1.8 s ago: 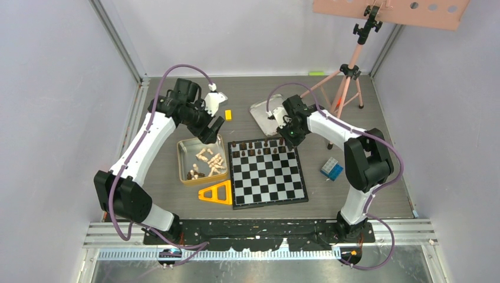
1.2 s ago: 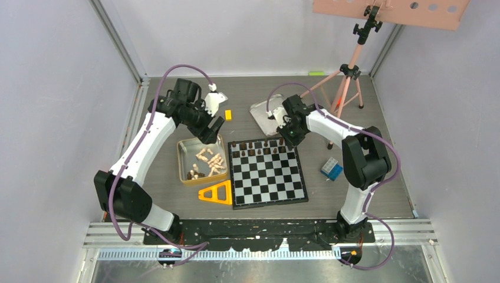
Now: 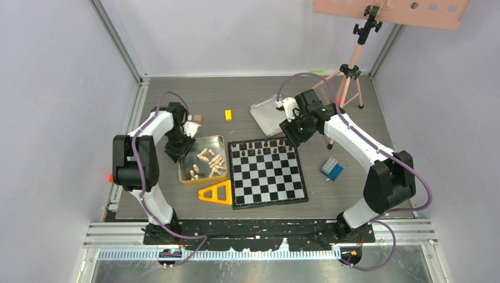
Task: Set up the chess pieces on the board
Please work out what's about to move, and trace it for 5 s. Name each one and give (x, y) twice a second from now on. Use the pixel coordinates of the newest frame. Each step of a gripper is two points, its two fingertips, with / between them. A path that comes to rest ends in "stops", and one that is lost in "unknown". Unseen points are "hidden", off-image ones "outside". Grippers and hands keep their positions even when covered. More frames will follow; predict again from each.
dark brown chess piece: (201, 175) (184, 163) (187, 162) (191, 160) (194, 158) (195, 158) (195, 158) (193, 156) (193, 155) (196, 153) (202, 150)
dark brown chess piece: (190, 175) (177, 160) (181, 158) (185, 157) (189, 155) hidden hidden hidden hidden hidden hidden
robot's left gripper: (177, 161)/(182, 164) (183, 139)/(183, 140) (207, 134)/(207, 140) (190, 132)/(196, 141) (195, 153)/(200, 157) (190, 156)/(195, 158) (192, 158)/(198, 160) (192, 156)/(194, 157) (194, 153)/(196, 155) (198, 157)/(200, 158) (201, 155)/(203, 156)
robot's right gripper: (290, 145)/(298, 138) (292, 146)/(300, 139) (293, 149)/(302, 142) (293, 149)/(302, 142) (294, 150)/(303, 143) (295, 150)/(303, 144) (295, 150)/(303, 144) (293, 149)/(301, 143) (272, 147)/(277, 141) (247, 151)/(252, 145) (222, 151)/(227, 145)

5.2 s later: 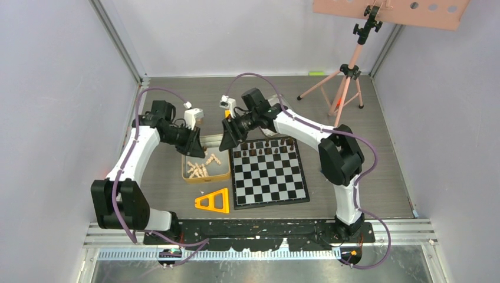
dark brown chess piece: (204, 149) (203, 149) (203, 149) (198, 149) (191, 149) (195, 150) hidden hidden hidden hidden hidden
robot's left gripper: (202, 154)/(204, 155) (202, 152)/(204, 153) (202, 152)/(204, 153) (197, 154)/(199, 155) (186, 156)/(188, 157) (185, 153)/(187, 154) (216, 153)/(218, 156) (230, 145)/(232, 148) (231, 144)/(233, 147) (231, 144)/(233, 147) (229, 138)/(235, 149)
robot's right gripper: (220, 150)/(224, 144) (208, 156)/(211, 150) (205, 156)/(206, 153) (206, 156)/(206, 155) (208, 158)/(209, 156) (207, 155)/(215, 148) (230, 129)/(237, 125) (237, 140)/(242, 137) (235, 138)/(238, 137) (233, 141)/(236, 141) (237, 137)/(238, 137)

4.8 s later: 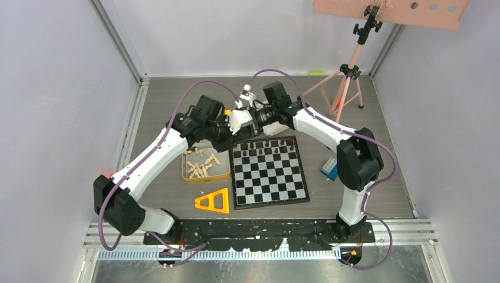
dark brown chess piece: hidden (248, 120) (248, 118) (249, 116) (250, 116) (250, 117) (250, 122) (253, 128) hidden hidden hidden
robot's left gripper: (231, 143)/(234, 148) (226, 121)/(237, 136) (242, 118)/(247, 129) (246, 113)/(249, 120) (248, 115)/(249, 118) (247, 117)/(248, 119) (244, 121)/(244, 123) (251, 125)/(251, 127) (256, 133)/(256, 136) stops
robot's right gripper: (234, 141)/(235, 141) (252, 122)/(253, 123) (252, 114)/(253, 115) (252, 115)/(253, 116) (252, 115)/(253, 116) (252, 115)/(253, 117) (273, 107)/(276, 110) (298, 117)/(303, 117) (307, 125)/(313, 124) stops

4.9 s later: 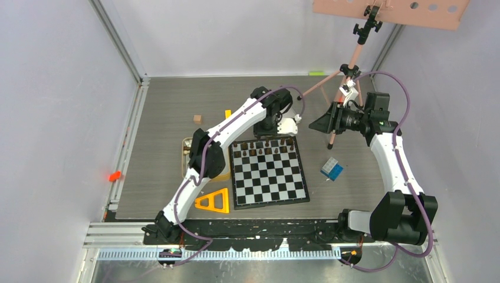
robot's left gripper: (258, 134)/(258, 136) (263, 131)/(263, 134) (271, 134)/(270, 137) (274, 135)/(273, 138) (275, 136)/(274, 139) (276, 137)/(274, 140) (275, 138)/(274, 141) (275, 138)/(273, 143) stops

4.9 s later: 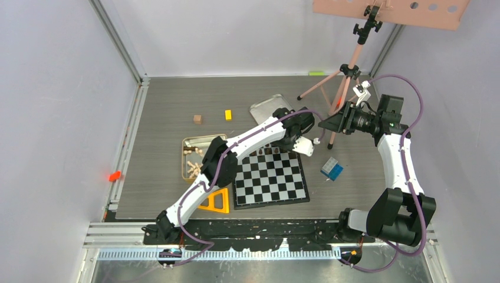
dark brown chess piece: (190, 149) hidden (190, 149) hidden hidden hidden hidden (190, 149) (194, 145) (243, 137) (260, 135)
robot's left gripper: (277, 138)/(275, 144) (277, 127)/(273, 141) (208, 119)/(215, 132) (191, 150)/(194, 158) (192, 144)/(194, 151) (193, 146)/(195, 153) (193, 146)/(195, 151) (196, 148)/(197, 151) (200, 138)/(202, 140) (246, 131)/(247, 133) (265, 130)/(265, 132)

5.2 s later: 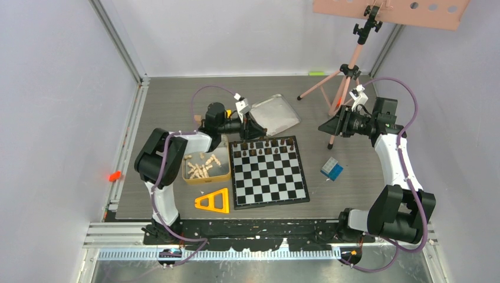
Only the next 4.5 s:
dark brown chess piece: (265, 134) (264, 137) (264, 139) (262, 140) (260, 142) stops

